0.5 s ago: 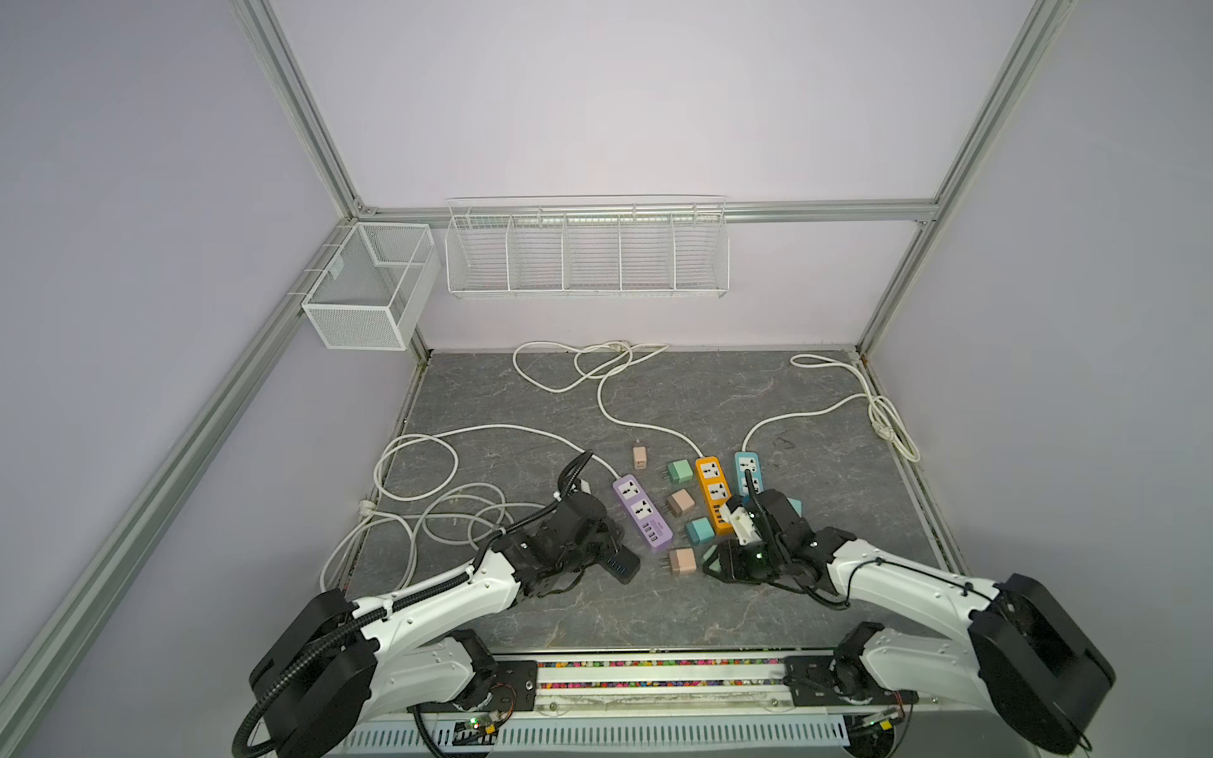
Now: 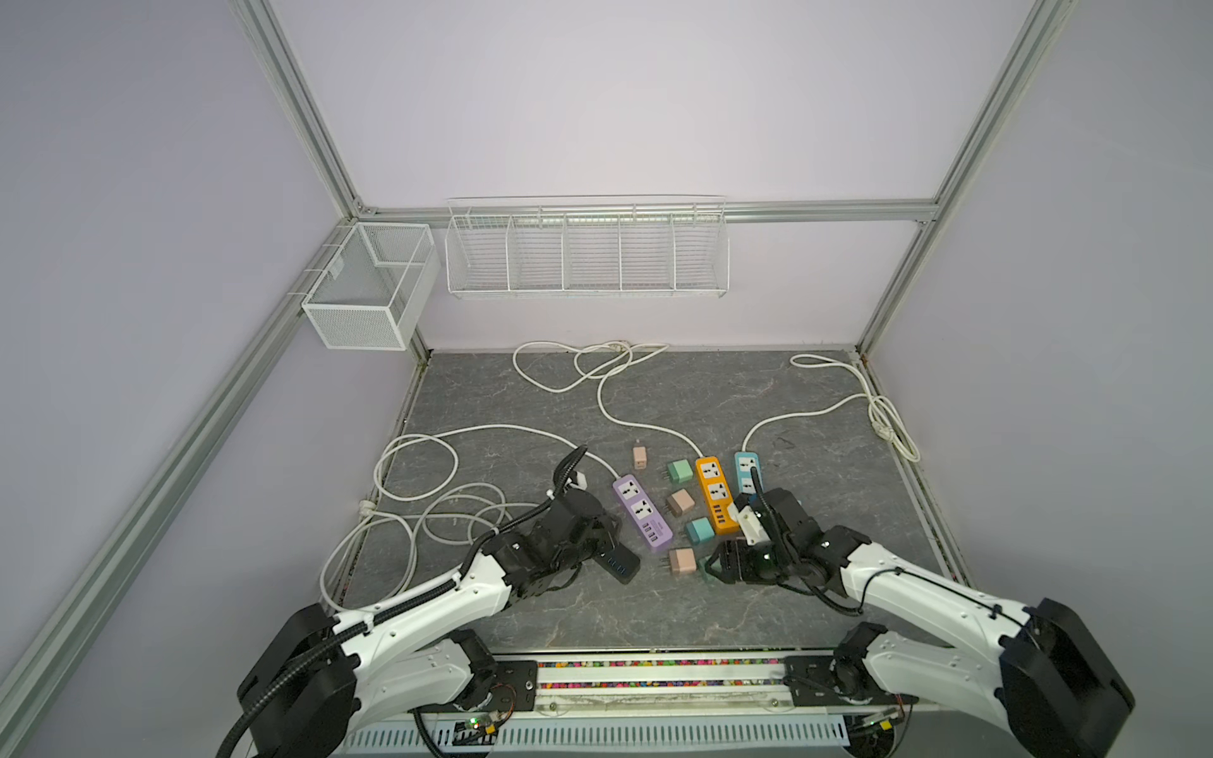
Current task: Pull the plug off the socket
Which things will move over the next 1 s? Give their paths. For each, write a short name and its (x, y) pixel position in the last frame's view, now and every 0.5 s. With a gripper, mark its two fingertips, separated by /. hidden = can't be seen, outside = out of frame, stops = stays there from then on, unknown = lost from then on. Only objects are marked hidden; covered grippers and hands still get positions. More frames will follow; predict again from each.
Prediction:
left gripper: (614, 536)/(599, 555) (542, 468)/(531, 485) (493, 453)/(476, 459)
right gripper: (715, 576)/(715, 553) (762, 502)/(762, 479) (815, 493)/(821, 470)

